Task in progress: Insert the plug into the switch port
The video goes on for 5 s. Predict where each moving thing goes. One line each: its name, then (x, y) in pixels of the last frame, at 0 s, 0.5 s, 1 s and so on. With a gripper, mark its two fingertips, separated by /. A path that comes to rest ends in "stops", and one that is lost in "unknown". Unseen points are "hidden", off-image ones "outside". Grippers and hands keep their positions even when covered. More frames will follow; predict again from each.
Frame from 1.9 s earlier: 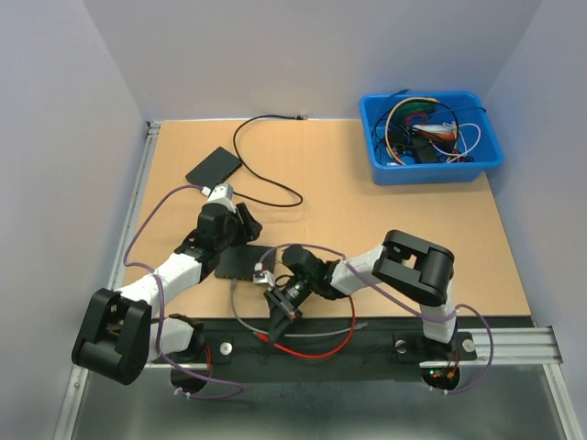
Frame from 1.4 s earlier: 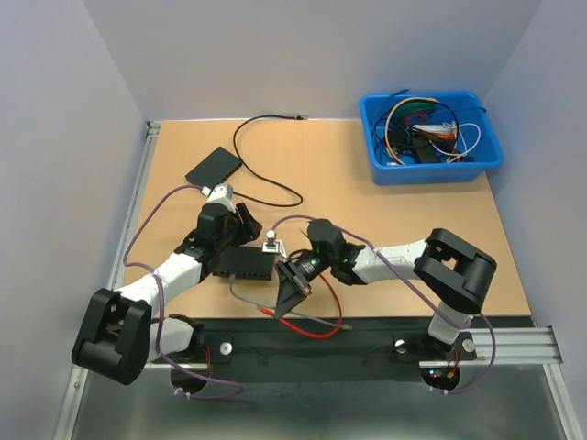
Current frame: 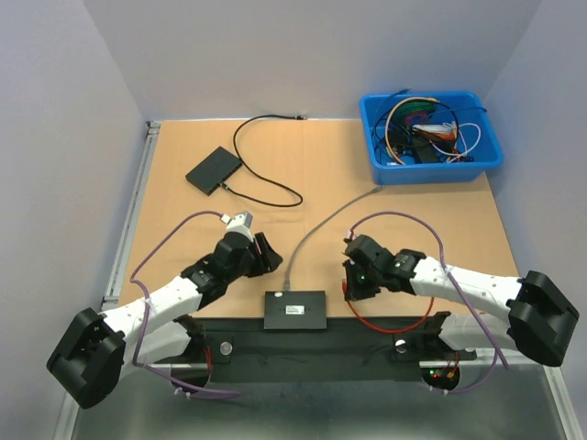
black network switch with white label: (295, 310) (284, 315) (281, 317) (286, 319) (289, 311) (284, 289) (275, 264) (273, 261) (270, 260) (266, 255) (268, 247)
red ethernet cable: (397, 331) (380, 341) (377, 343) (381, 340) (378, 340) (371, 339) (357, 336) (360, 332) (357, 319) (343, 305) (339, 303)
grey ethernet cable: (321, 225) (316, 227) (314, 227) (317, 227) (326, 224) (339, 218) (359, 222) stops
robot's left gripper: (266, 261)/(280, 258) (274, 288)/(288, 284) (251, 286)/(273, 279) (254, 309)/(283, 302) (259, 306)/(288, 302) (270, 264)/(299, 266) (322, 219)/(347, 221) (273, 213)/(301, 210) (259, 236)/(286, 231) (243, 240)/(270, 232) (247, 243)/(274, 236)
robot's right gripper: (345, 301)/(345, 301) (319, 317)/(319, 317) (323, 313)/(323, 313) (330, 311)/(330, 311) (318, 312)/(318, 312) (315, 310)/(315, 310) (294, 299)/(294, 299) (310, 296)/(310, 296) (290, 278)/(290, 278) (285, 274)/(285, 274) (281, 275)/(281, 275)

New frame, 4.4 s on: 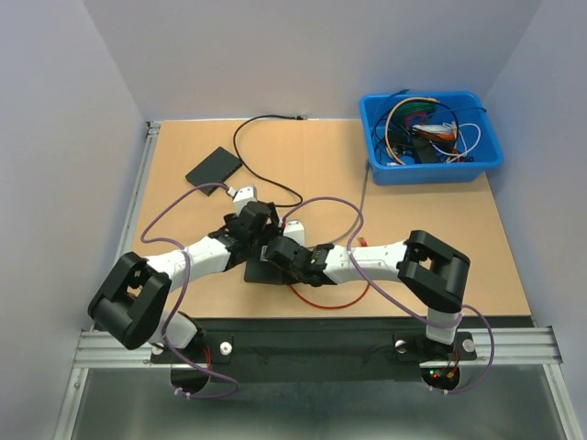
black network switch with white label: (265, 258) (267, 250) (270, 242) stops
red ethernet cable: (344, 306) (340, 303) (337, 301) (353, 306) (345, 310) (330, 311) (319, 311) (308, 312) (305, 299) (309, 270) (311, 271)
robot's left gripper: (251, 235)/(278, 228) (241, 245)/(269, 237) (259, 225)/(285, 221) (250, 213)/(276, 209) (254, 203)/(277, 202) (276, 220)/(283, 233) (284, 235)/(284, 250) (288, 239)/(288, 251) (289, 247)/(289, 247) (280, 213)/(280, 213) (278, 216)/(280, 216)
robot's right gripper: (285, 274)/(285, 274) (284, 274)/(284, 274) (280, 264)/(280, 264) (299, 273)/(299, 273) (301, 273)/(301, 273) (295, 289)/(295, 289) (289, 288)/(289, 288) (286, 280)/(286, 280) (289, 270)/(290, 268) (288, 237)/(300, 227) (288, 237)/(299, 230)

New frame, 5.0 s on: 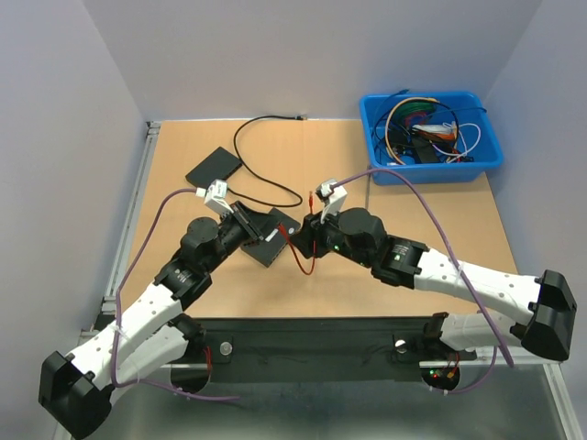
red ethernet cable: (311, 271) (310, 273) (299, 290) (287, 306) (279, 319) (278, 324) (277, 323) (274, 312) (274, 314) (264, 315) (264, 315)
robot's left gripper: (278, 216)/(280, 216) (279, 217)/(280, 216) (272, 219)/(283, 219) (272, 228)/(274, 239) (274, 229)/(277, 241) (263, 223)/(269, 234) (276, 236)/(276, 236) (274, 217)/(274, 217) stops
robot's right gripper: (288, 237)/(299, 230) (286, 235)/(287, 235) (296, 240)/(296, 240) (291, 247)/(291, 247) (281, 258)/(281, 258) (280, 262)/(280, 262) (276, 261)/(276, 261) (282, 226)/(290, 218) (265, 258)/(277, 248) (271, 242)/(287, 231) (267, 239)/(280, 231)

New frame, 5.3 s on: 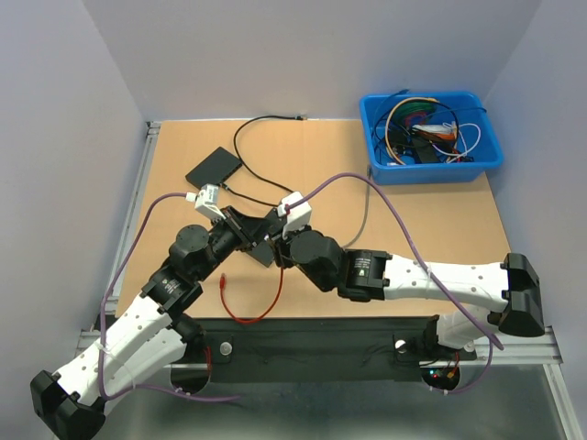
red ethernet cable: (263, 315) (263, 315) (262, 314) (265, 316) (273, 324) (283, 339) (271, 345) (263, 341) (261, 336) stops
robot's left gripper: (272, 219)/(272, 219) (271, 219)/(272, 219) (271, 218)/(272, 218) (270, 218)/(271, 218) (257, 220)/(275, 217) (243, 222)/(267, 214) (235, 224)/(256, 216) (244, 222)/(263, 216) (251, 221)/(268, 216) (255, 221)/(273, 218) (255, 220)/(273, 217)
robot's right gripper: (268, 237)/(279, 231) (270, 233)/(278, 228) (269, 231)/(274, 229) (268, 231)/(271, 229) (299, 252)/(302, 251) (324, 274)/(327, 273) (306, 276)/(309, 275) (289, 270)/(291, 269) (281, 264)/(284, 263) stops

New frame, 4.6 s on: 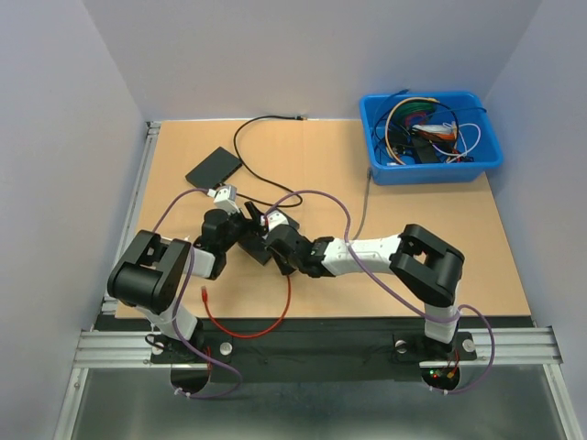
robot's left gripper: (255, 220)/(273, 217) (255, 220)/(273, 217) (259, 219)/(272, 218) (264, 218)/(272, 217) (275, 222)/(281, 222) (272, 221)/(284, 219) (269, 219)/(283, 217) (255, 215)/(269, 211) (251, 214)/(265, 209) (256, 215)/(267, 211) (260, 218)/(271, 215)
robot's right gripper: (279, 263)/(281, 261) (280, 261)/(282, 259) (282, 260)/(284, 258) (283, 258)/(286, 257) (280, 254)/(283, 252) (280, 254)/(282, 252) (279, 252)/(290, 246) (286, 255)/(298, 249) (288, 262)/(294, 258) (286, 260)/(289, 259) (287, 257)/(290, 256)

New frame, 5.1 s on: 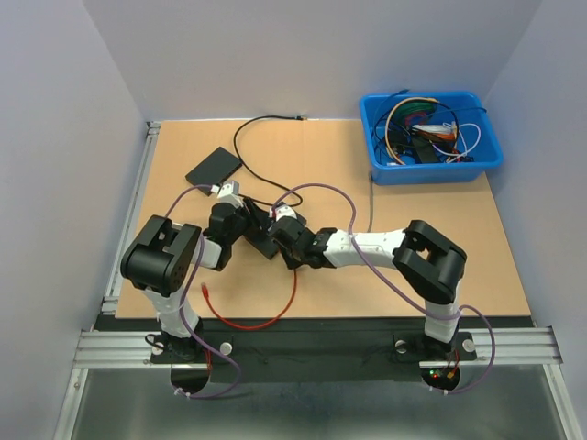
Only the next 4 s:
red ethernet cable: (265, 324) (267, 323) (252, 313) stops
robot's left gripper: (261, 217)/(271, 214) (264, 213)/(274, 211) (276, 216)/(285, 214) (280, 215)/(291, 212) (245, 208)/(260, 204) (217, 216)/(235, 211) (190, 214)/(214, 209) (186, 215)/(212, 210) (183, 216)/(209, 210)
robot's right gripper: (288, 257)/(290, 256) (288, 254)/(289, 252) (269, 247)/(275, 243) (287, 242)/(301, 236) (318, 240)/(340, 231) (335, 247)/(361, 240) (351, 244)/(380, 237) (375, 239)/(405, 235) (373, 240)/(404, 236)

